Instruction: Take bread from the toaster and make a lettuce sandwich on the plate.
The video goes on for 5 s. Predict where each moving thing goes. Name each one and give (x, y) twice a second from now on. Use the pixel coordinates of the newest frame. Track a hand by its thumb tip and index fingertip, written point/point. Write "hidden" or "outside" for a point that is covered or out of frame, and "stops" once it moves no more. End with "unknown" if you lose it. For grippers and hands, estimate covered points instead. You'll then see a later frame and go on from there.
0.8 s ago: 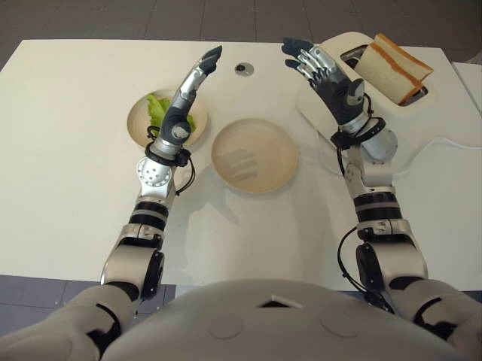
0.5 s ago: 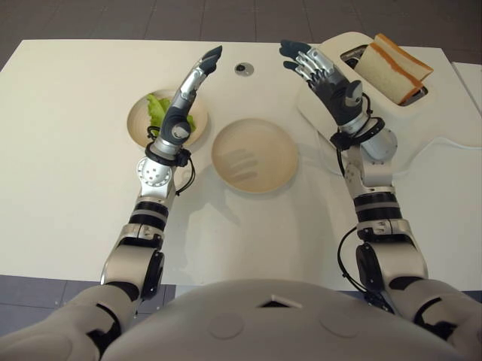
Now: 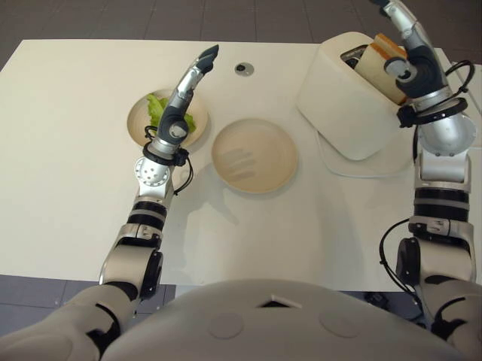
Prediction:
white bread slice: (396, 68) (412, 45) (428, 21) (413, 17) (301, 101) (260, 159) (255, 157) stops
white bread slice: (386, 76) (387, 76) (387, 75) (387, 75) hidden (387, 75) (387, 75) (387, 75) (387, 67) (376, 50) (323, 72)
green lettuce leaf: (169, 120) (169, 120) (169, 120) (169, 120) (174, 122) (193, 124) (223, 131) (254, 153) (252, 156) stops
left robot hand: (180, 132)/(218, 46) (179, 125)/(197, 57) (177, 118)/(176, 69) (173, 117)/(159, 86) (167, 132)/(164, 111) (183, 128)/(183, 109) (211, 134)/(213, 116) (245, 156)/(249, 139) (248, 156)/(254, 125) (233, 141)/(242, 94) (167, 128)/(211, 60)
right robot hand: (388, 67)/(374, 0) outside outside outside (317, 97)/(326, 73) (282, 136)/(272, 110) (328, 95)/(321, 53) (404, 45)/(448, 0) (393, 59)/(421, 27) (384, 48)/(406, 27) (334, 59)/(349, 41)

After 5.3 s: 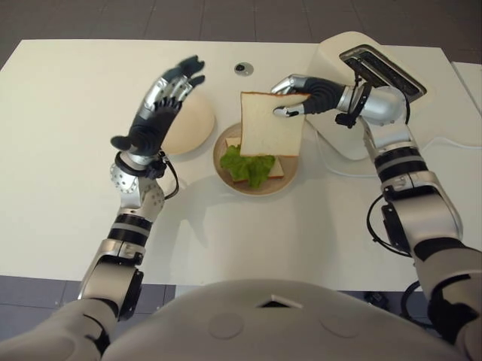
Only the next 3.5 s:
white bread slice: (255, 157) (253, 159) (254, 150) (252, 145) (252, 144) (252, 142) (252, 110) (252, 108)
white bread slice: (273, 125) (252, 153) (254, 144) (252, 139) (252, 143) (253, 141) (252, 108) (252, 106)
green lettuce leaf: (250, 158) (246, 166) (248, 151) (247, 147) (247, 147) (248, 144) (248, 112) (248, 110)
tan round plate: (255, 158) (254, 161) (255, 150) (253, 145) (254, 145) (254, 140) (252, 108) (252, 105)
left robot hand: (113, 141)/(197, 58) (216, 186)/(259, 145) (243, 194)/(269, 156) (247, 192)/(268, 154) (223, 223)/(242, 210) (229, 201)/(241, 192) (238, 152)/(245, 114) (194, 140)/(231, 52)
right robot hand: (274, 111)/(272, 91) (252, 138)/(251, 124) (256, 109)/(253, 115) (306, 55)/(274, 26) (300, 201)/(278, 197) (270, 205)/(256, 199) (261, 144)/(254, 134) (360, 82)/(284, 37)

